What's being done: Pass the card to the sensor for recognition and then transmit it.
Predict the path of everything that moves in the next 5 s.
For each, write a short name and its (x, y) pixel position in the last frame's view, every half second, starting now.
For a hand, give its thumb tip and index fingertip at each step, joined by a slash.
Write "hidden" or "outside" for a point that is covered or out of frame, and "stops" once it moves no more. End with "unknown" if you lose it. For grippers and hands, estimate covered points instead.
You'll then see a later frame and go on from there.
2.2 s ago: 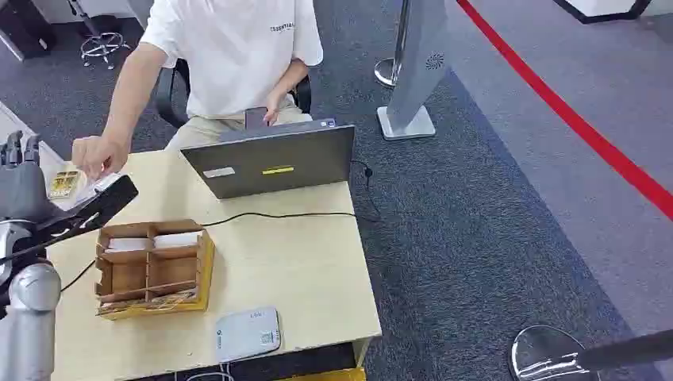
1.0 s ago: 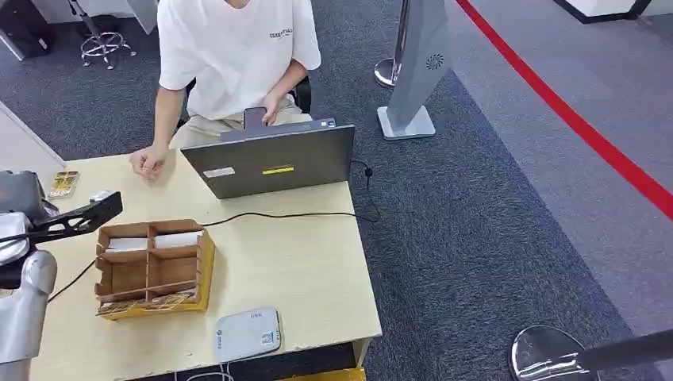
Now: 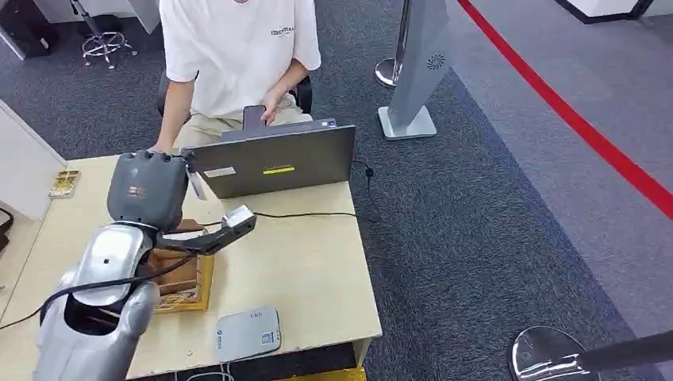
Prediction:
white ID card: (196, 183) (215, 213) (234, 243) (248, 268) (244, 279) (239, 298) (235, 302) (232, 308) (223, 318) (218, 324) (219, 329)
robot hand: (190, 172)/(186, 157) (210, 201)/(206, 186) (230, 230)/(227, 215) (245, 255)/(242, 241) (241, 266)/(237, 252) (236, 283)/(232, 270) (232, 289)/(228, 277) (231, 294)/(226, 281) (224, 301)/(219, 287) (220, 305)/(216, 290) (221, 309)/(217, 293)

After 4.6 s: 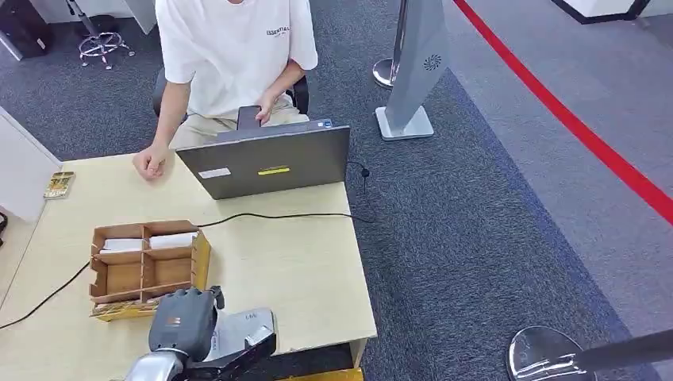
white ID card: (218, 324) (219, 330) (221, 336) (214, 317) (195, 274) (143, 211) (45, 140) (95, 160) (133, 173) (155, 178) (162, 182)
robot hand: (220, 305)/(216, 290) (221, 310)/(217, 294) (222, 315)/(218, 299) (212, 300)/(207, 286) (189, 261)/(183, 247) (134, 200)/(127, 184) (23, 128)/(15, 109) (12, 166)/(3, 138) (58, 206)/(50, 161) (138, 241)/(131, 174) (179, 263)/(171, 188)
human hand on the left: (159, 172)/(148, 175) (160, 172)/(150, 175) (160, 172)/(150, 175) (161, 172)/(150, 175) (160, 173)/(149, 176) (127, 164)/(124, 180) (36, 135)/(38, 147) (87, 157)/(94, 167) (129, 170)/(132, 179) (158, 173)/(148, 180) (167, 174)/(152, 181)

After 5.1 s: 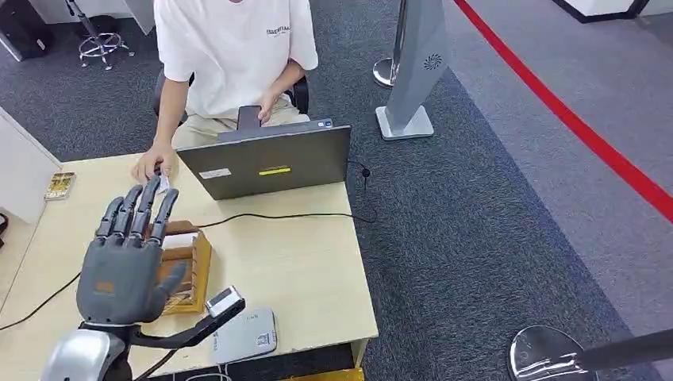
robot hand: (182, 265)/(173, 190) (189, 292)/(177, 221) (183, 315)/(166, 242) (170, 333)/(154, 260) (155, 349)/(138, 278) (143, 343)/(122, 273) (131, 336)/(105, 269) (130, 331)/(106, 265) (145, 328)/(131, 263) (151, 327)/(142, 263) (154, 327)/(145, 263)
human hand on the left: (166, 174)/(151, 181) (165, 172)/(155, 184) (164, 173)/(157, 185) (175, 177)/(166, 186) (176, 176)/(165, 185) stops

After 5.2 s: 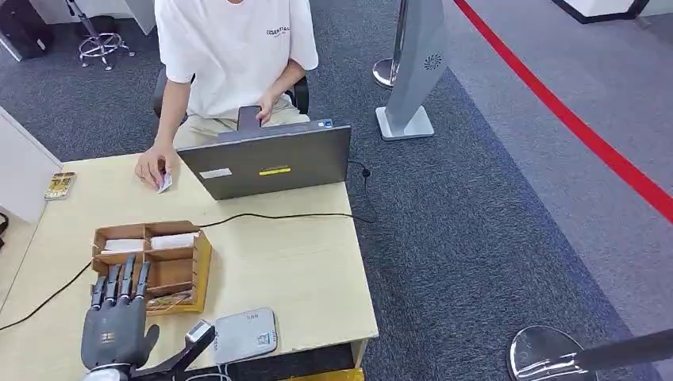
robot hand: (155, 327)/(146, 263) (154, 326)/(145, 262) (154, 326)/(145, 262) (154, 324)/(146, 260) (156, 322)/(147, 258) (157, 321)/(148, 257) (159, 320)/(148, 256) (159, 315)/(150, 266) (159, 309)/(153, 277) (157, 303)/(153, 286) (157, 302)/(153, 287)

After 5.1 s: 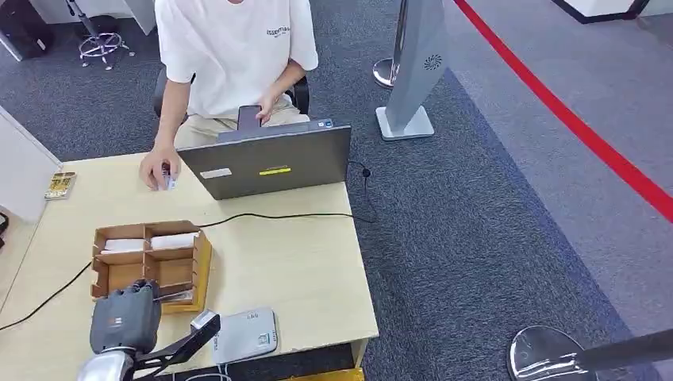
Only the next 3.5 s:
yellow card: (170, 296) (164, 235) (127, 180) (5, 81) (8, 104) (93, 151) (136, 177) (140, 177)
robot hand: (157, 302)/(153, 287) (153, 240)/(150, 224) (145, 209)/(146, 196) outside outside outside outside outside
human hand on the left: (173, 177)/(164, 187) (171, 176)/(160, 186) (131, 156)/(132, 175) (5, 75)/(19, 117) (2, 89)/(12, 106) (91, 145)/(90, 154) (150, 165)/(141, 172) (181, 159)/(172, 170)

